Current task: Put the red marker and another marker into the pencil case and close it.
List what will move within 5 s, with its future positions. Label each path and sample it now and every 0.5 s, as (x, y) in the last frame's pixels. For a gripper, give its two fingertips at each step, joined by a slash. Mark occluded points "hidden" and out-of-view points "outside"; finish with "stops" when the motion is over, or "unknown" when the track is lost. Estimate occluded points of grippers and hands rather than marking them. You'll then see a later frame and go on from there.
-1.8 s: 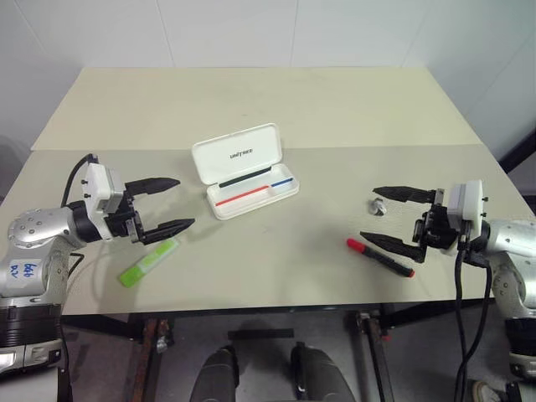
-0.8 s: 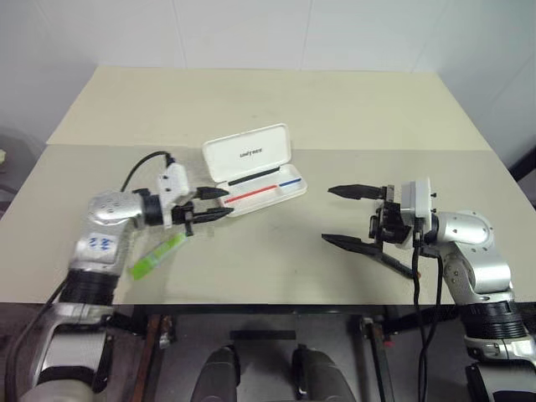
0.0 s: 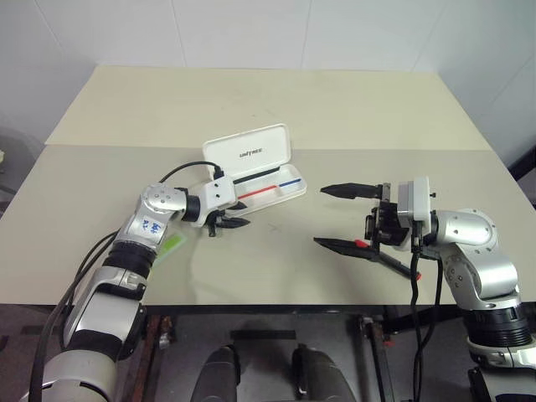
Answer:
white pencil case: (254, 170) (259, 171) (277, 190) (278, 206) (278, 206) (279, 203) (280, 207) (279, 209) (278, 209) (276, 209) (273, 209)
red and black marker: (388, 260) (388, 260) (388, 260) (386, 260) (386, 260) (386, 260) (386, 260) (386, 259) (385, 259) (384, 257) (354, 236)
left gripper: (248, 207)/(250, 222) (250, 207)/(253, 213) (257, 226)/(260, 232) (255, 241)/(256, 248) (275, 240)/(273, 274) (276, 227)/(275, 267) (274, 232)/(274, 271) (262, 228)/(262, 269) (248, 220)/(247, 265) (221, 213)/(222, 258) (195, 212)/(200, 255)
right gripper: (320, 190)/(313, 239) (321, 183)/(313, 234) (322, 183)/(315, 234) (322, 182)/(314, 232) (327, 181)/(315, 226) (354, 200)/(340, 236) (368, 205)/(353, 239) (382, 219)/(365, 251) (397, 237)/(379, 266) (397, 251)/(384, 269) (361, 233)/(355, 244)

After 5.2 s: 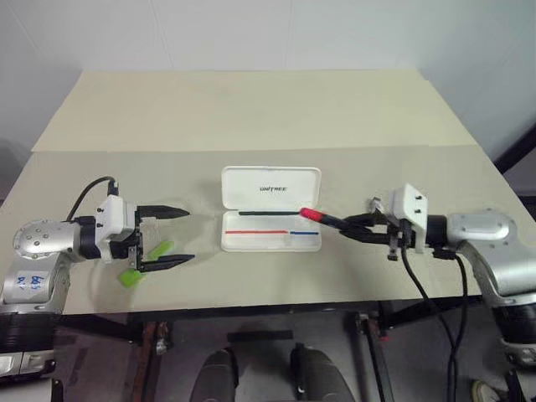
white pencil case: (271, 209) (271, 209) (271, 210) (270, 211) (270, 213) (275, 214) (280, 214) (276, 217) (280, 216) (284, 215) (284, 214)
red and black marker: (335, 223) (279, 219) (271, 221) (262, 223) (258, 226) (264, 226) (268, 227) (264, 229) (268, 228) (272, 226) (273, 225)
flat green marker: (148, 262) (148, 262) (148, 263) (147, 264) (146, 266) (150, 262) (154, 260) (174, 234) (217, 237) (259, 240) (269, 242)
small silver sharpener: (376, 206) hidden hidden hidden hidden hidden hidden hidden hidden (389, 212) (389, 212)
left gripper: (190, 214)/(195, 256) (185, 214)/(193, 256) (177, 220)/(188, 261) (168, 227)/(182, 265) (147, 238)/(167, 266) (151, 245)/(167, 262) (154, 250)/(167, 258) (178, 225)/(188, 240) (221, 228)/(226, 244) (265, 231)/(264, 248) (273, 227)/(271, 253)
right gripper: (343, 219)/(338, 232) (286, 214)/(283, 224) (278, 204)/(276, 229) (270, 195)/(270, 234) (289, 200)/(290, 246) (304, 202)/(306, 250) (316, 204)/(318, 253) (312, 203)/(311, 250) (328, 207)/(322, 253) (345, 211)/(333, 256) (354, 205)/(335, 244)

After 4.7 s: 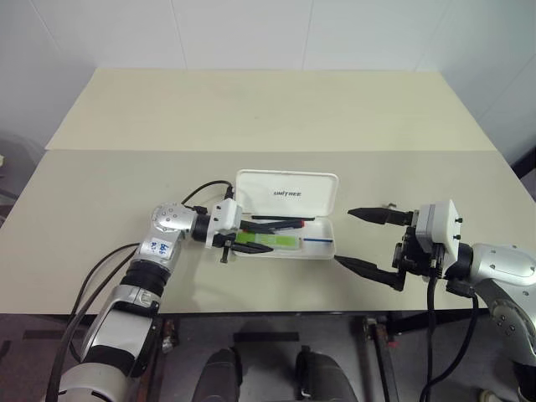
small silver sharpener: (389, 212) (389, 212) (388, 211) (383, 208) (375, 203) (351, 211) (314, 231) (303, 239) (305, 242) stops
left gripper: (276, 233)/(274, 250) (271, 224)/(269, 255) (256, 213)/(256, 254) (236, 203)/(239, 246) (233, 199)/(237, 244) (232, 200)/(237, 244) (235, 207)/(239, 251) (238, 210)/(241, 254) (238, 209)/(242, 253) (235, 210)/(238, 243) (225, 214)/(226, 217)
right gripper: (348, 212)/(334, 257) (358, 201)/(336, 235) (375, 198)/(349, 212) (387, 200)/(367, 198) (376, 191)/(363, 194) (344, 201)/(338, 207) (301, 225)/(299, 234) (289, 225)/(287, 242) (291, 216)/(288, 246) (311, 204)/(306, 240) (347, 197)/(338, 234)

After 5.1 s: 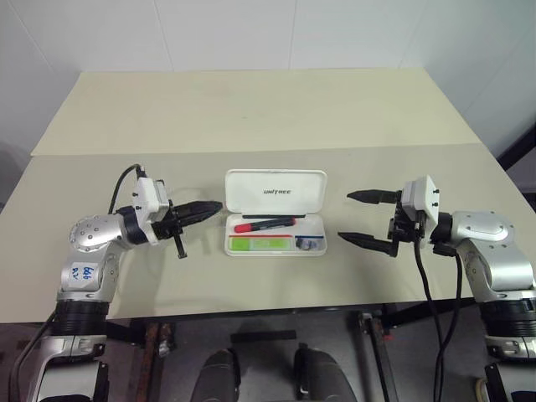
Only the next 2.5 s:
white pencil case: (276, 213) (280, 216) (285, 220) (291, 229) stops
red and black marker: (265, 225) (269, 226) (273, 226) (278, 226) hidden hidden
flat green marker: (261, 245) (265, 243) (268, 242) (274, 240) (272, 241) hidden
small silver sharpener: (306, 244) (310, 244) (313, 244) (320, 237) hidden hidden
left gripper: (222, 203)/(223, 207) (231, 193)/(232, 196) (240, 182)/(241, 185) (255, 206)/(255, 209) (269, 230)/(268, 234) (283, 229)/(281, 233)
right gripper: (347, 195)/(337, 234) (344, 196)/(334, 234) (342, 197)/(330, 235) (342, 198)/(329, 235) (347, 205)/(335, 243) (345, 205)/(330, 243)

